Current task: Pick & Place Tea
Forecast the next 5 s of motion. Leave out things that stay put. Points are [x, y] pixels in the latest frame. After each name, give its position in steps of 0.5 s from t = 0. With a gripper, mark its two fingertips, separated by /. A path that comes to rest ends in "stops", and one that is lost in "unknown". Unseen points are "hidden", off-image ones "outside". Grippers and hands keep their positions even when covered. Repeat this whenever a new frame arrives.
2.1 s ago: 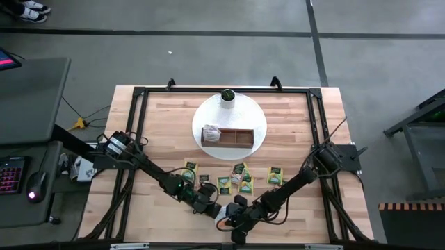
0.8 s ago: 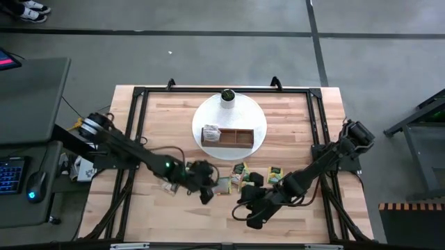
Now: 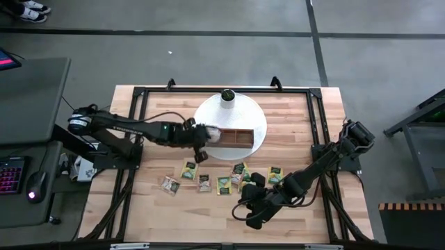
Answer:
robot's left gripper: [208, 139]/[208, 140] [210, 129]/[210, 129] [211, 133]/[211, 133] [208, 133]/[208, 133] [207, 130]/[210, 135] [210, 125]/[213, 132] [205, 123]/[208, 130] [207, 139]/[210, 146] [213, 163]/[217, 171] [213, 175]/[217, 182] [213, 175]/[218, 182]
robot's right gripper: [239, 203]/[239, 203] [238, 201]/[238, 201] [238, 200]/[238, 200] [238, 200]/[238, 200] [238, 200]/[238, 200] [238, 199]/[238, 199] [233, 194]/[233, 194] [230, 188]/[230, 188] [229, 180]/[229, 180] [230, 187]/[230, 187] [227, 184]/[227, 184]

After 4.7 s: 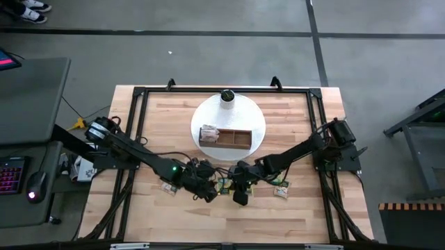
robot's left gripper: [213, 175]/[218, 182] [213, 175]/[217, 182] [212, 176]/[217, 182] [209, 182]/[215, 187] [210, 186]/[217, 189] [213, 188]/[219, 191] [214, 189]/[221, 193] [218, 191]/[223, 194] [220, 192]/[220, 192] [216, 197]/[216, 197] [215, 196]/[215, 196]

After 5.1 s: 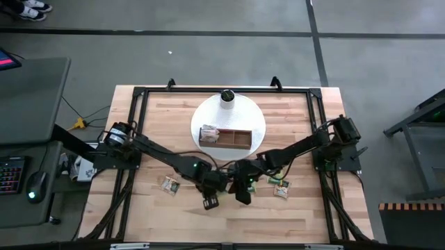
green and yellow tea packet: [225, 187] hidden [224, 187] hidden hidden [224, 186] [224, 184] [228, 175] [234, 162] [239, 150] [240, 149]
robot's left gripper: [213, 194]/[213, 194] [212, 192]/[212, 192] [214, 193]/[214, 193] [216, 190]/[216, 190] [216, 189]/[216, 189] [214, 188]/[214, 188] [212, 182]/[213, 189] [203, 156]/[207, 165] [209, 151]/[212, 160] [225, 141]/[227, 149] [228, 139]/[228, 147]
robot's right gripper: [228, 193]/[228, 193] [223, 191]/[223, 190] [222, 192]/[222, 185] [222, 192]/[222, 186] [223, 190]/[223, 190] [223, 189]/[223, 189] [226, 189]/[226, 189] [227, 177]/[227, 177] [251, 155]/[251, 155] [251, 150]/[251, 150] [249, 152]/[249, 152]

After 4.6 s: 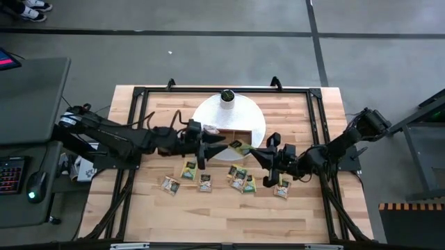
green and yellow tea packet: [241, 147] [240, 150] [239, 152] [239, 154] [240, 154] [240, 155] [240, 154] [238, 151] [234, 143] [229, 131] [227, 131]
robot's left gripper: [226, 138]/[227, 146] [228, 140]/[228, 148] [228, 147]/[227, 155] [228, 147]/[228, 156] [234, 147]/[234, 156] [233, 149]/[233, 151] [233, 150]/[233, 150] [233, 150]/[233, 150] [225, 138]/[225, 138] [227, 127]/[227, 127] [229, 128]/[229, 128]
robot's right gripper: [250, 150]/[250, 150] [249, 152]/[249, 152] [248, 154]/[248, 154] [248, 155]/[248, 155] [247, 156]/[247, 156] [247, 157]/[247, 157] [247, 157]/[247, 157] [250, 158]/[249, 151] [264, 153]/[262, 145] [273, 153]/[270, 144] [271, 153]/[269, 144]

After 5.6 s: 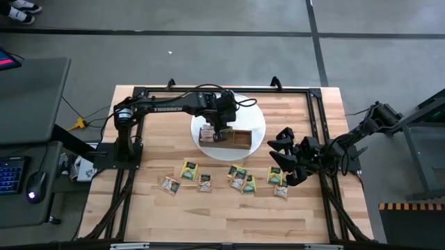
robot's left gripper: [226, 127]/[226, 127] [227, 128]/[227, 128] [225, 133]/[225, 133] [224, 131]/[225, 132] [221, 126]/[222, 133] [213, 114]/[215, 122] [188, 130]/[191, 136] [183, 140]/[187, 144] [182, 153]/[186, 156] [178, 154]/[182, 157] [178, 154]/[182, 157]
robot's right gripper: [271, 152]/[268, 143] [271, 152]/[268, 143] [271, 152]/[268, 143] [271, 152]/[268, 143] [270, 153]/[267, 144] [249, 157]/[249, 147] [229, 162]/[231, 155] [199, 167]/[199, 167] [194, 174]/[194, 174] [192, 172]/[192, 172] [190, 176]/[190, 176]

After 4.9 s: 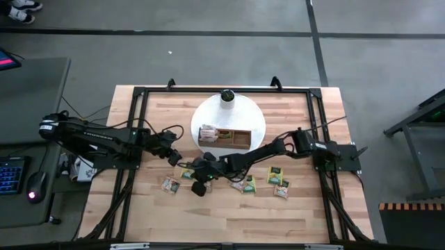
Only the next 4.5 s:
robot's left gripper: [178, 154]/[182, 157] [177, 154]/[182, 158] [178, 155]/[182, 159] [177, 158]/[182, 161] [181, 162]/[186, 164] [186, 164]/[191, 166] stops

